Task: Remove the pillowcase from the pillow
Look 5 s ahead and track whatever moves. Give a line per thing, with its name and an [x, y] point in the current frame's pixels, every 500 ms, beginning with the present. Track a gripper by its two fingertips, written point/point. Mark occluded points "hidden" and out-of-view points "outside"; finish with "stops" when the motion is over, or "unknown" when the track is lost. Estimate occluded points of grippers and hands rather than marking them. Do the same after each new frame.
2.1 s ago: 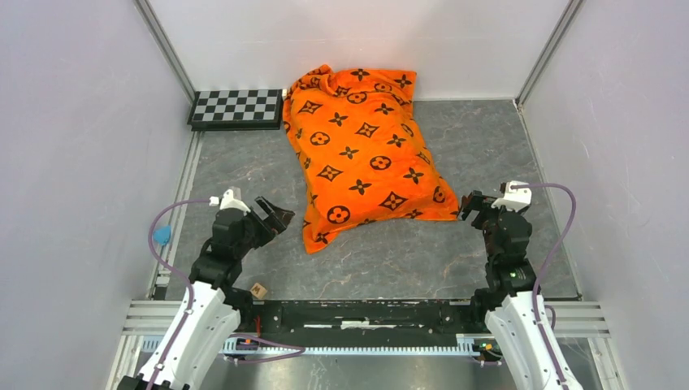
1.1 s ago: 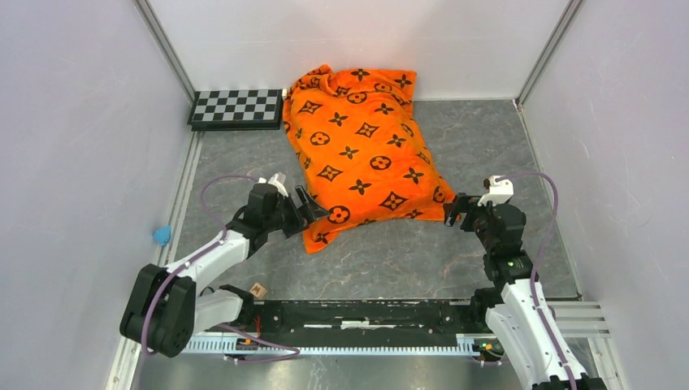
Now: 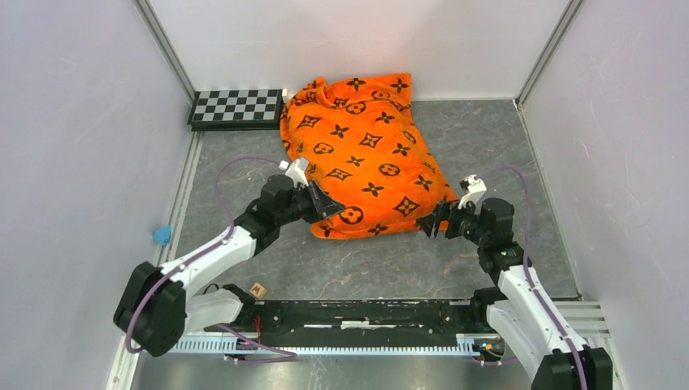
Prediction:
orange patterned pillowcase: [363, 161] [361, 164] [352, 172] [351, 173] [348, 173] [349, 173] [348, 172] [355, 165] [377, 148] [389, 150] [391, 151]
robot's left gripper: [343, 207]/[344, 207] [338, 210]/[339, 210] [315, 211]/[316, 210] [316, 213]/[317, 213] [316, 211]/[316, 211] [324, 210]/[325, 210] [318, 202]/[328, 204] [270, 189]/[286, 194] [270, 187]/[288, 190] [299, 192]/[319, 186] [329, 192]/[343, 176]
robot's right gripper: [416, 220]/[438, 214] [412, 189]/[441, 178] [435, 181]/[468, 173] [404, 189]/[432, 170] [358, 226]/[370, 194] [341, 241]/[346, 207] [354, 219]/[354, 218] [361, 203]/[361, 202] [447, 176]/[447, 176] [463, 178]/[464, 179] [465, 181]/[466, 181]

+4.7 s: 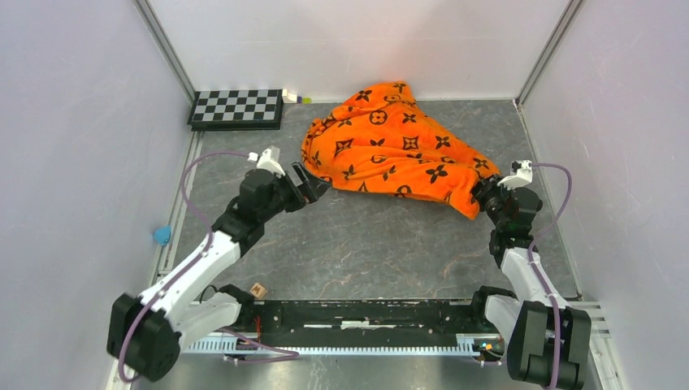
orange patterned pillowcase: [391, 151] [392, 151] [394, 155] [396, 160] [394, 158] [344, 160] [336, 186] [340, 195] [341, 195] [347, 193] [361, 192]
robot's left gripper: [310, 192]/[330, 183] [333, 192]/[343, 174] [335, 161]/[335, 161] [297, 129]/[297, 129] [290, 120]/[290, 120] [257, 103]/[257, 103] [258, 109]/[258, 109] [293, 133]/[313, 115] [263, 160]/[284, 144] [263, 184]/[284, 168] [274, 205]/[293, 191]
robot's right gripper: [463, 182]/[464, 182] [466, 181]/[466, 181] [465, 181]/[466, 181] [470, 157]/[471, 158] [490, 131]/[491, 132] [431, 127]/[432, 127] [427, 148]/[431, 147] [428, 150]/[457, 149] [376, 184]/[404, 171] [385, 223]/[411, 208] [433, 197]/[465, 196]

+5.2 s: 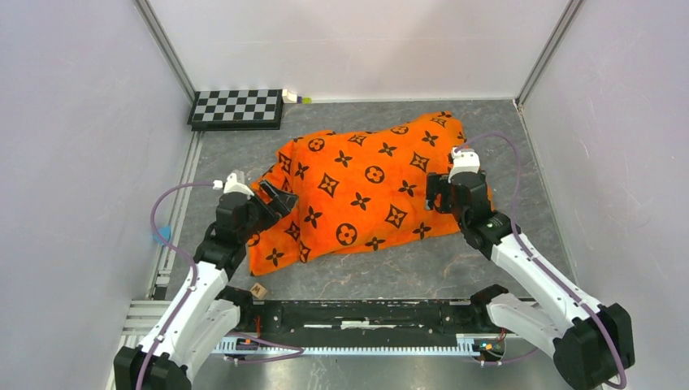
orange patterned pillowcase: [367, 192] [370, 191] [370, 191] [374, 190] [381, 191] stops
robot's left gripper: [278, 210]/[296, 196] [285, 216]/[300, 205] [286, 219]/[300, 209] [287, 220]/[301, 211] [297, 224]/[309, 216] [310, 224]/[320, 216] [313, 221]/[322, 213] [303, 227]/[316, 215] [308, 232]/[320, 220] [320, 232]/[329, 222] [322, 217]/[322, 217]
robot's right gripper: [428, 192]/[461, 190] [355, 218]/[380, 202] [328, 226]/[344, 212] [344, 211]/[344, 211] [366, 210]/[366, 210] [364, 213]/[364, 213] [363, 214]/[363, 214] [363, 214]/[363, 214] [363, 214]/[363, 214] [363, 214]/[363, 214] [378, 208]/[378, 208]

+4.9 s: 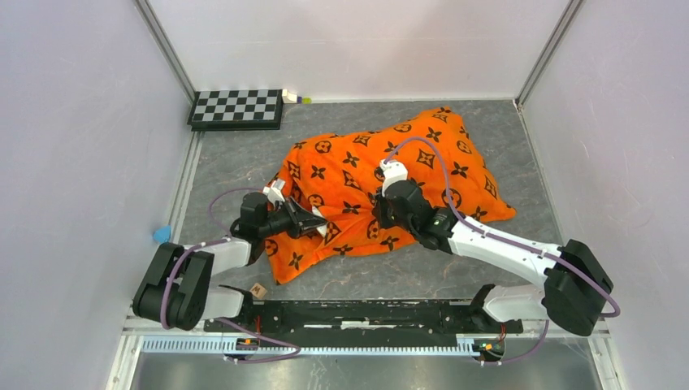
orange patterned pillowcase: [384, 190] [376, 186] [375, 189] [374, 191] [375, 194] [384, 194] [384, 195] [384, 195] [383, 196] [399, 201] [404, 203]
white pillow with yellow edge: [385, 189] [363, 192] [360, 193] [357, 194] [355, 194] [357, 192] [360, 192] [362, 193] [364, 194] [376, 200] [378, 201]
robot's left gripper: [326, 221]/[326, 221] [299, 208]/[299, 208] [297, 210]/[297, 210] [299, 209]/[299, 209] [292, 202]/[292, 202] [293, 196]/[293, 196] [294, 195]/[294, 195] [297, 197]/[297, 197] [309, 201]/[309, 201] [303, 189]/[313, 177] [293, 199]/[302, 187]
robot's right gripper: [375, 209]/[375, 209] [416, 194]/[416, 194] [375, 213]/[399, 196] [337, 194]/[361, 176] [405, 193]/[431, 184] [390, 193]/[415, 177] [373, 192]/[397, 170] [340, 216]/[360, 186] [320, 222]/[326, 209] [363, 220]/[363, 220] [379, 216]/[379, 216]

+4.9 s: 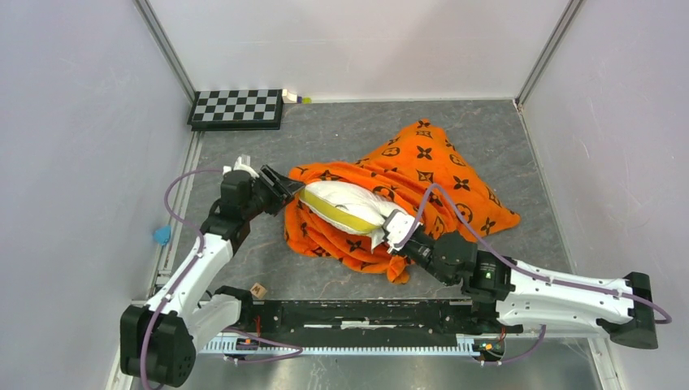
orange patterned pillowcase: [403, 203] [412, 206] [417, 209] [414, 207] [414, 204] [415, 203] [415, 203] [415, 203] [418, 209] [418, 213] [412, 212]
white pillow with yellow edge: [377, 200] [384, 206] [384, 205] [376, 209] [368, 212] [364, 213] [364, 213] [364, 213] [354, 206] [340, 197] [333, 195]
robot's left gripper: [293, 195]/[303, 183] [303, 189]/[307, 184] [327, 194]/[332, 187] [289, 168]/[305, 150] [271, 186]/[292, 169] [280, 208]/[300, 193] [298, 223]/[314, 207] [314, 214]/[319, 209] [302, 203]/[302, 203] [283, 192]/[283, 192] [271, 191]/[271, 191]
robot's right gripper: [377, 216]/[377, 216] [396, 216]/[396, 216] [402, 214]/[402, 214] [373, 229]/[374, 229] [331, 245]/[339, 226] [351, 217]/[373, 191] [338, 195]/[363, 174] [347, 187]/[372, 169] [400, 172]/[428, 162] [430, 167]/[461, 164] [429, 165]/[459, 163]

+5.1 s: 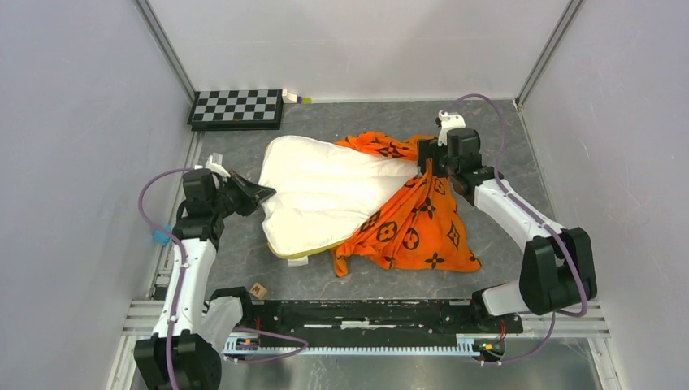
orange patterned pillowcase: [410, 212] [405, 212] [403, 210] [399, 208] [392, 204] [384, 198] [355, 193] [346, 195] [342, 192] stops
white pillow with yellow edge: [331, 195] [324, 198] [324, 200] [323, 201] [319, 193] [311, 178] [286, 145] [287, 127] [293, 125] stops
robot's left gripper: [273, 190]/[273, 190] [275, 190]/[275, 190] [276, 192]/[276, 192] [276, 193]/[276, 193] [263, 181]/[263, 181] [255, 167]/[255, 167] [214, 100]/[214, 100] [251, 71]/[251, 71] [262, 62]/[262, 62] [276, 54]/[276, 54] [283, 66]/[283, 66]
robot's right gripper: [420, 163]/[450, 159] [369, 182]/[395, 165] [380, 222]/[403, 204] [366, 228]/[391, 212] [400, 215]/[431, 210] [422, 199]/[453, 195] [407, 192]/[437, 182] [407, 195]/[436, 185] [353, 212]/[377, 195] [299, 189]/[316, 171] [363, 153]/[391, 145]

